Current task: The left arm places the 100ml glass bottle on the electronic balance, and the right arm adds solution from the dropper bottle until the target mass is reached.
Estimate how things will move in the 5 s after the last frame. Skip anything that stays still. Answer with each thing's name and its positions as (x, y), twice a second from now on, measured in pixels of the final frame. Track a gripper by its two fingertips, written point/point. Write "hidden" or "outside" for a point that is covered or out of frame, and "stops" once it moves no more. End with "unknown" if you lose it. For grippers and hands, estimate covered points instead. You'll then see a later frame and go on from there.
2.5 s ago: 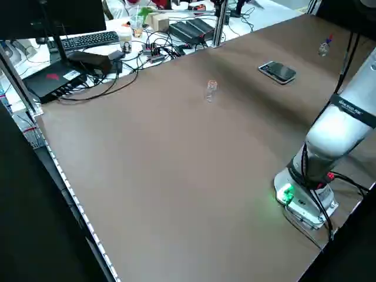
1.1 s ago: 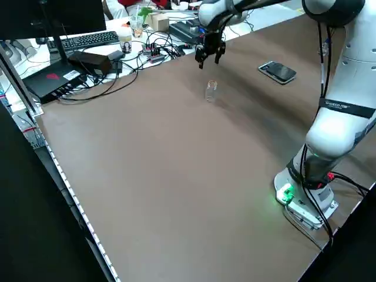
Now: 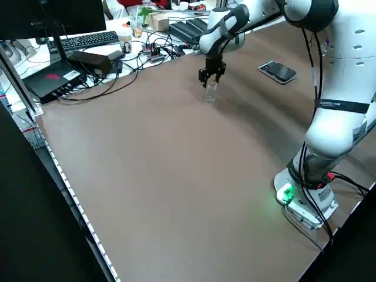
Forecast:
clear glass bottle: (211, 91) (211, 91) (211, 90) (226, 82) (252, 69) (269, 65) (279, 66) (284, 67) stops
left gripper: (204, 88)/(217, 83) (205, 88)/(216, 82) (206, 88)/(216, 82) (222, 80)/(231, 74) (249, 66)/(256, 61) (266, 61)/(273, 56) (277, 62)/(284, 56) (282, 61)/(289, 54) (281, 58)/(289, 51) (280, 56)/(290, 48) (271, 47)/(282, 39)

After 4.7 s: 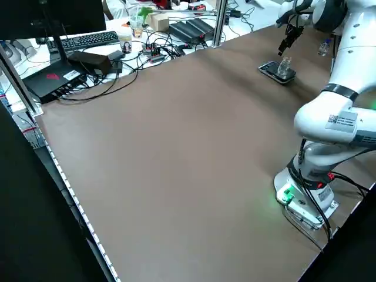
dropper with red bulb: (327, 43) hidden hidden hidden hidden hidden hidden hidden (318, 17) (310, 18) (303, 29)
left gripper: (280, 55)/(290, 46) (266, 43)/(277, 36) (253, 31)/(265, 25) (241, 21)/(254, 15) (232, 15)/(246, 11) (223, 11)/(239, 7) (217, 10)/(234, 7) (211, 9)/(229, 7) (207, 7)/(226, 5) stops
right gripper: (330, 35)/(333, 37) (332, 30)/(335, 32) (334, 25)/(338, 27) (336, 19)/(340, 22) (337, 13)/(341, 15) (337, 8)/(340, 10) (332, 9)/(335, 11) (326, 10)/(330, 12) (320, 9)/(324, 10) (313, 9)/(317, 11) (306, 20)/(310, 22)

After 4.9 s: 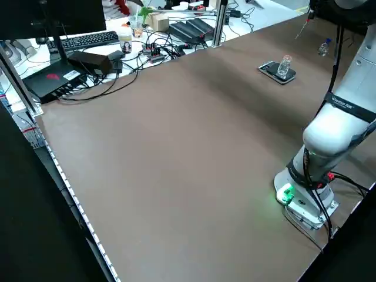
dropper with red bulb: (304, 27) (301, 34) (298, 40) (295, 46) (295, 46) (295, 47) (295, 43) (295, 39) (305, 22) (318, 15) (331, 12)
left gripper: (206, 6)/(224, 4) (207, 8)/(225, 6) (209, 9)/(227, 7) (211, 11)/(229, 8) (211, 11)/(230, 9) (212, 12)/(230, 10) (212, 12)/(230, 10) (212, 12)/(230, 10) (212, 11)/(229, 10) (209, 10)/(227, 8) (207, 8)/(225, 6)
right gripper: (307, 18)/(311, 20) (304, 25)/(308, 27) (301, 31)/(305, 33) (298, 38)/(302, 39) (298, 38)/(302, 40) (298, 39)/(301, 40) (298, 35)/(302, 37) (299, 30)/(303, 32) (310, 13)/(313, 15) (322, 6)/(325, 8) (334, 3)/(338, 5)

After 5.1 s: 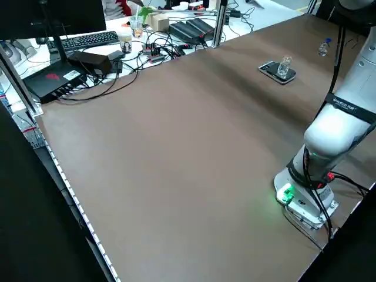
dropper with red bulb: (333, 12) (334, 16) (336, 19) (336, 24) (333, 31) (333, 32) stops
right gripper: (336, 3)/(340, 5) (337, 7)/(341, 8) (338, 10)/(342, 12) (338, 15)/(342, 17) (336, 21)/(339, 23) (335, 23)/(339, 25) stops

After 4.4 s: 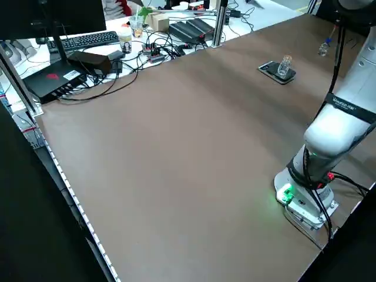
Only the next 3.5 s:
dropper with red bulb: (333, 33) (332, 34) (332, 34) (331, 35) (330, 38) (328, 41) stops
right gripper: (335, 23)/(338, 25) (334, 24)/(338, 26) (334, 25)/(338, 27) (333, 26)/(337, 27) (334, 21)/(341, 24) (334, 17)/(344, 22) (335, 14)/(346, 19) outside

